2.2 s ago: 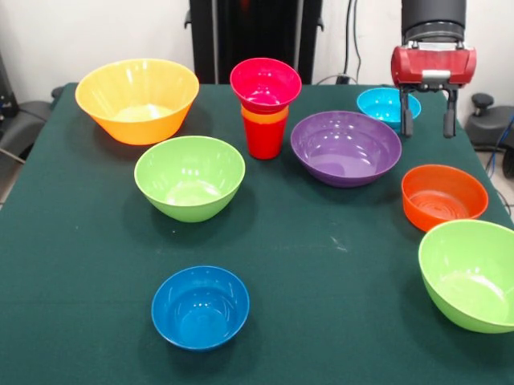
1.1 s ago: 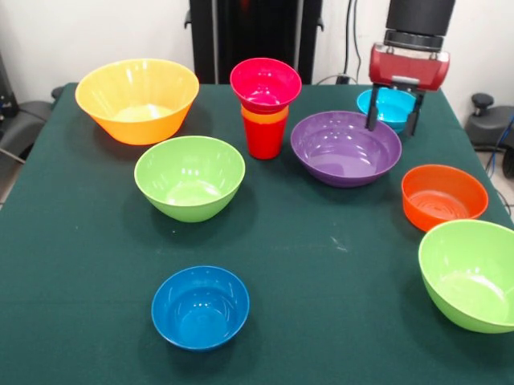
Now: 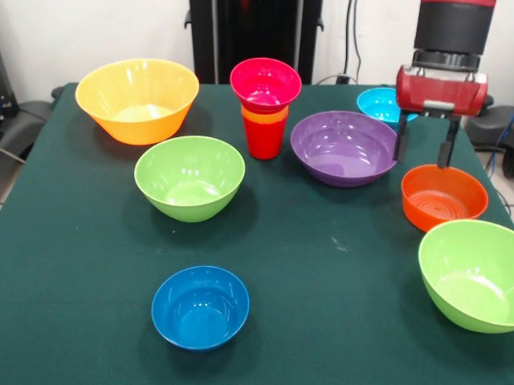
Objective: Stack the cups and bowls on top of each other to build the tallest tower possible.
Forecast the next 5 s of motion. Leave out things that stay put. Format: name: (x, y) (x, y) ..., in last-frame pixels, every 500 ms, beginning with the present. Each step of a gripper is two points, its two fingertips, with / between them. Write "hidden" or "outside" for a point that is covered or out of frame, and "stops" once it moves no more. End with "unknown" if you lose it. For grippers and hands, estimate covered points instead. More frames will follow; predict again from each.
orange bowl: (444, 198) (444, 198) (446, 198) (453, 197) (461, 197) stops
gripper: (442, 165)/(410, 160) (418, 192)/(387, 187) (396, 196)/(367, 191) (403, 197)/(375, 194) (416, 192)/(387, 190) (422, 178)/(393, 175) (427, 175)/(398, 172) (416, 180)/(387, 177) (414, 185)/(385, 183) (424, 182)/(396, 181) (425, 181)/(397, 179)

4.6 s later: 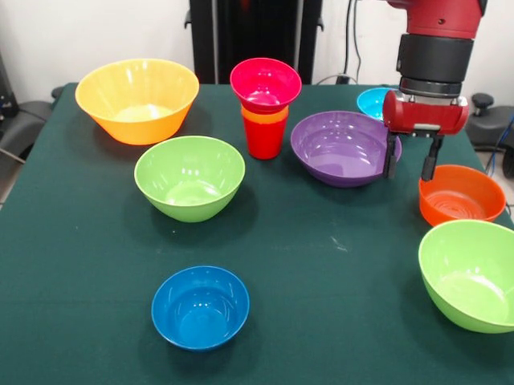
orange bowl: (462, 197) (462, 197) (462, 197) (462, 197) (455, 197) (438, 193) (440, 201) (443, 207) (449, 207) (451, 206) (459, 201)
gripper: (425, 181)/(397, 180) (426, 181)/(397, 179) (426, 182)/(398, 180) (428, 183)/(400, 181) (419, 188)/(392, 187) (421, 193)/(395, 193) (426, 193)/(400, 192) (433, 194)/(407, 193) (440, 193)/(414, 193) (428, 193)/(404, 192) (420, 195)/(420, 195)

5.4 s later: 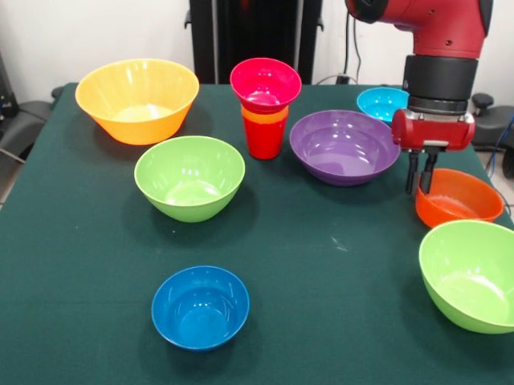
orange bowl: (459, 201) (466, 194) (471, 185) (471, 164) (471, 140) (468, 117) (452, 94) (430, 73) (401, 53) (370, 35) (328, 29)
gripper: (422, 195)/(421, 195) (441, 187)/(441, 187) (449, 177)/(449, 177) (443, 155)/(443, 155) (441, 132)/(441, 132) (435, 107)/(435, 107) (413, 82)/(413, 82) (389, 59)/(389, 59) (367, 40)/(367, 40) (328, 17)/(328, 17) (288, 11)/(288, 11)

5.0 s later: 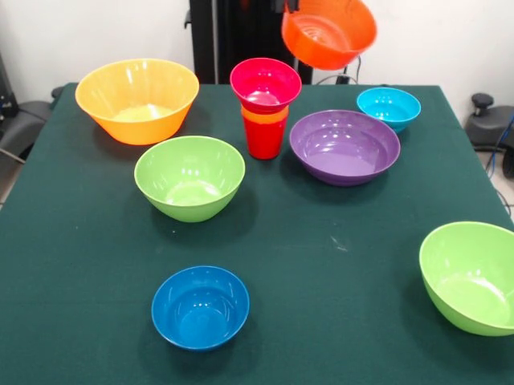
orange bowl: (328, 29) (310, 31) (296, 32) (284, 32) (288, 35) (291, 41) (284, 49) (281, 54) (281, 54) (272, 55) (270, 59)
gripper: (290, 11)/(290, 11) (271, 14)/(271, 14) (258, 15)/(258, 15) (246, 17)/(246, 17) (251, 19)/(251, 19) (259, 31)/(259, 31) (246, 41)/(246, 41) (250, 47)/(250, 47) (250, 48)/(250, 48) (241, 49)/(241, 49) (238, 53)/(238, 53)

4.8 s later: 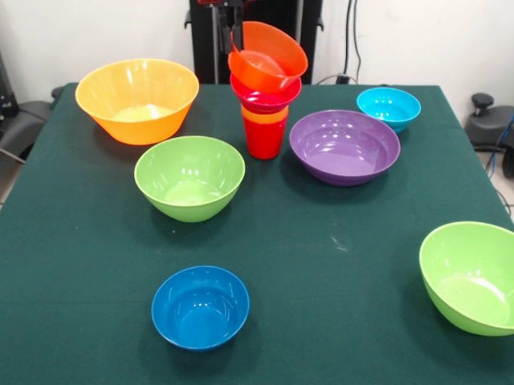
orange bowl: (267, 57) (274, 63) (285, 67) (282, 66) (279, 64) (279, 64) (282, 65) (287, 66) (286, 66) (282, 67) (277, 68)
pink bowl: (265, 85) (265, 85) (267, 85) (267, 85) (267, 85) (268, 85) (279, 79) (284, 83) (283, 83) (280, 83) (274, 84)
orange cup: (264, 124) (264, 124) (265, 124) (265, 124) (265, 124) (266, 124) (271, 119) (274, 120) (273, 121) (271, 121) (268, 122)
gripper: (237, 51)/(237, 51) (245, 57)/(245, 57) (254, 63)/(254, 63) (251, 60)/(251, 60) (249, 59)/(249, 59) (248, 60)/(248, 60) (251, 67)/(251, 67) (256, 70)/(256, 70) (255, 70)/(255, 70) (252, 70)/(252, 70) (245, 70)/(245, 70)

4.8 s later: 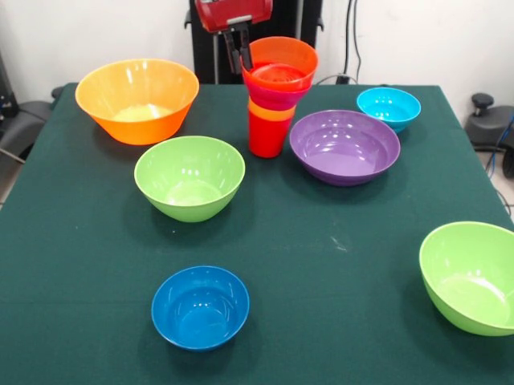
orange bowl: (279, 67) (274, 70) (274, 70) (274, 70) (273, 70) (271, 71) (271, 71) (275, 71) (279, 72) (288, 73) (295, 73)
pink bowl: (277, 83) (270, 86) (270, 86) (270, 86) (269, 86) (267, 87) (266, 87) (269, 87) (274, 89) (281, 90) (288, 91)
gripper: (247, 70)/(247, 70) (242, 69)/(242, 69) (242, 69)/(242, 69) (242, 70)/(242, 70) (241, 71)/(241, 71) (239, 70)/(239, 70) (243, 70)/(243, 70) (247, 71)/(247, 71) (252, 71)/(252, 71) (259, 72)/(259, 72) (267, 76)/(267, 76)

